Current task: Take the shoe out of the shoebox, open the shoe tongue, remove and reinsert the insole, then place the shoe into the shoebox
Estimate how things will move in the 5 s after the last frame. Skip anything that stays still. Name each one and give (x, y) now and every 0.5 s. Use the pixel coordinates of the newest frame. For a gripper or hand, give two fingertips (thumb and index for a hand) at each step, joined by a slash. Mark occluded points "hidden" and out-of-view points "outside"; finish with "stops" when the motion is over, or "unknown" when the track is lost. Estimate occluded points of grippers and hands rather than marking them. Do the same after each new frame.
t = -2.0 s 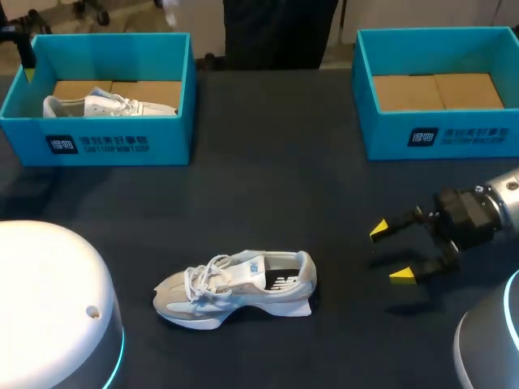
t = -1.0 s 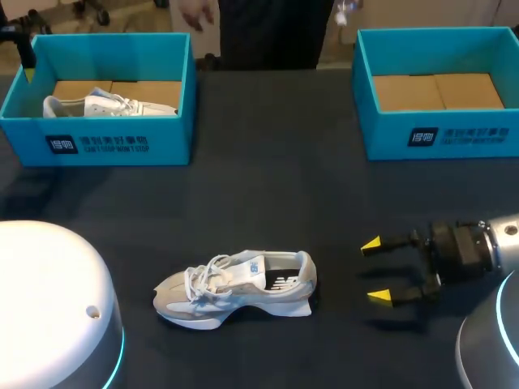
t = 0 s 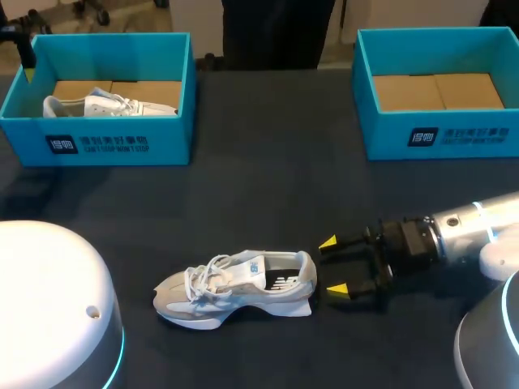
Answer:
clear water bottle: hidden hidden hidden (350, 1) hidden (88, 5) (102, 7) (196, 5) hidden hidden hidden
hand on the left: outside outside outside (163, 12)/(159, 19) outside outside (118, 13)/(107, 23) (105, 13)/(96, 23) outside outside (84, 5)/(79, 13)
hand on the right: outside (340, 2)/(347, 7) (331, 6)/(338, 11) (326, 8)/(333, 13) outside outside (200, 6)/(199, 15) outside outside outside outside
robot's right gripper: (328, 291)/(321, 254) (318, 294)/(311, 257) (312, 294)/(305, 258) (315, 292)/(307, 256) (323, 297)/(315, 259) (315, 300)/(309, 262) (309, 305)/(303, 266) (301, 303)/(295, 265) (290, 305)/(285, 267) (285, 305)/(279, 267) (283, 303)/(279, 269)

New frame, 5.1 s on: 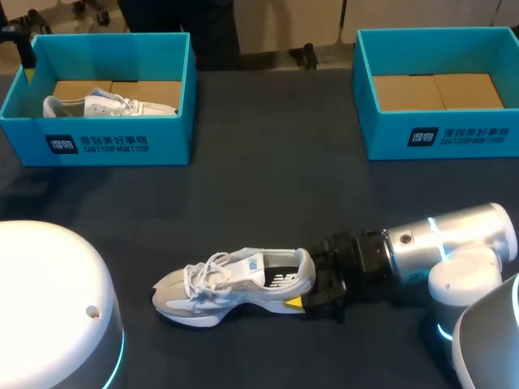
white and beige sneaker: (234, 286) (240, 281) (246, 276) stops
black insole with white logo: (252, 281) (257, 276) (263, 271) stops
hand on the left: (84, 5)/(79, 13) outside outside (114, 16)/(114, 28) outside outside outside outside outside outside outside
robot's left gripper: (26, 80)/outside (26, 80)/outside (26, 80)/outside (50, 102)/outside (57, 119)/(17, 144) (79, 131)/(59, 159) (105, 172)/(109, 199) (109, 195)/(131, 218) (159, 212)/(199, 227) (182, 219)/(228, 226) (213, 237)/(263, 239)
robot's right gripper: (283, 303)/(280, 268) (292, 293)/(290, 259) stops

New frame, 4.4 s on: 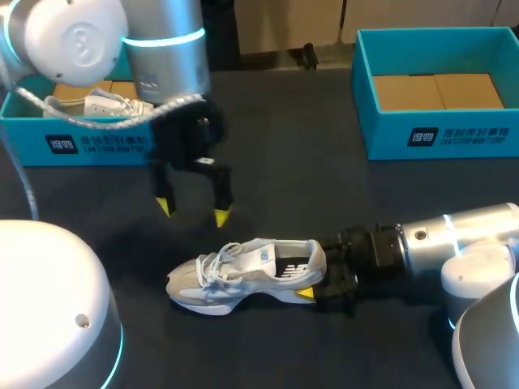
clear water bottle: hidden hidden hidden (261, 24) hidden hidden hidden (275, 71) stops
hand on the left: outside outside outside (279, 4)/(274, 15) outside outside outside (298, 39)/(301, 57) outside (202, 8)/(206, 36) (236, 17)/(231, 33)
hand on the right: outside outside outside (297, 7)/(300, 18) outside outside outside (284, 36)/(278, 62) outside (315, 6)/(314, 27) outside
robot's left gripper: (173, 213)/(218, 222) (207, 230)/(258, 232) (228, 249)/(277, 250) (234, 257)/(279, 261) (241, 258)/(265, 262) (246, 254)/(248, 254) (218, 247)/(220, 248) (195, 267)/(200, 267) (172, 271)/(208, 267) (182, 237)/(218, 237) (221, 207)/(234, 211)

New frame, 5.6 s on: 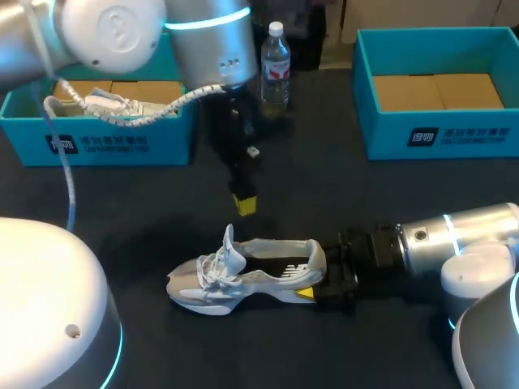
clear water bottle: (275, 71) hidden hidden hidden hidden (295, 41) (299, 37) (294, 24) (309, 38) (341, 44) (351, 40)
hand on the left: outside outside outside outside outside outside outside (149, 30)/(142, 43) (189, 52)/(184, 63) (234, 64)/(225, 71) (249, 61)/(242, 74)
hand on the right: outside (308, 7)/(319, 13) outside outside outside (280, 21)/(293, 31) (286, 22)/(301, 30) (285, 12)/(300, 17) (302, 24)/(319, 34) (334, 25)/(350, 32) (344, 26)/(359, 32)
robot's left gripper: (247, 213)/(247, 213) (261, 226)/(261, 227) (267, 238)/(267, 239) (269, 262)/(269, 263) (275, 257)/(275, 257) (270, 268)/(270, 269) (274, 280)/(273, 280) (263, 291)/(263, 291) (264, 290)/(264, 294) (267, 278)/(266, 291) (266, 274)/(266, 282)

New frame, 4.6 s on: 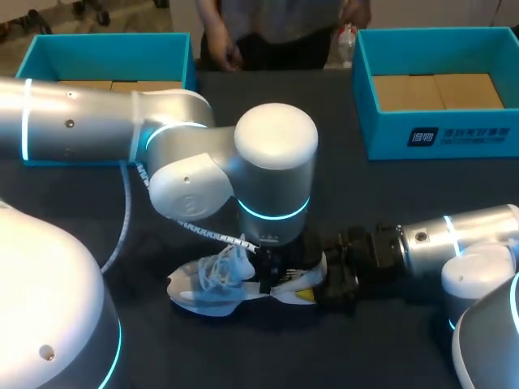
black insole with white logo: (263, 275) (263, 273) (263, 272) (263, 271) (263, 271) (263, 271) (263, 271) (265, 269) (266, 266) stops
clear water bottle: (347, 44) (352, 39) (356, 35) (355, 39) (349, 48) stops
hand on the left: (241, 65)/(232, 71) (251, 60)/(244, 75) (261, 55)/(256, 79) (267, 53)/(262, 79) (267, 54)/(261, 78) (269, 55)/(263, 80) stops
hand on the right: (341, 23)/(356, 29) (345, 27)/(359, 33) (350, 30)/(363, 37) (352, 32)/(364, 39) (350, 33)/(363, 39) stops
robot's left gripper: (267, 277)/(266, 288) (266, 275)/(266, 278) (265, 268)/(265, 269) (263, 275)/(264, 276) (257, 266)/(256, 281) (259, 275)/(258, 291) (261, 272)/(261, 275) (263, 271)/(263, 273) (262, 266)/(262, 267) (269, 260)/(269, 262) (278, 255)/(279, 257)

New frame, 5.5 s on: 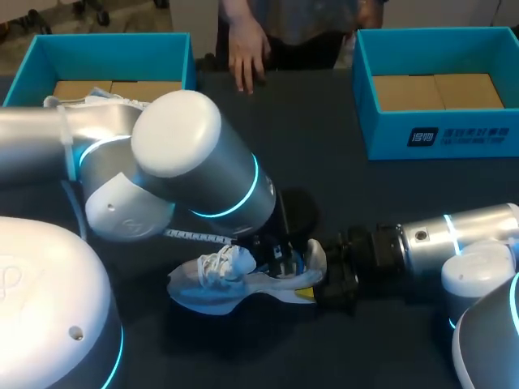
hand on the left: (269, 56)/(264, 81) (269, 56)/(264, 81) (269, 56)/(264, 81) (269, 56)/(264, 81) (269, 56)/(264, 81) (268, 56)/(264, 81) (268, 56)/(264, 81) (268, 56)/(264, 81) (274, 43)/(269, 70) (282, 27)/(276, 55) (289, 11)/(282, 41)
robot's left gripper: (287, 253)/(288, 255) (285, 245)/(289, 265) (276, 243)/(278, 267) (278, 239)/(276, 267) (284, 238)/(281, 283) (292, 228)/(284, 277) (290, 232)/(283, 267) (296, 243)/(287, 267) (302, 248)/(293, 267) (297, 251)/(297, 253) (293, 246)/(293, 247)

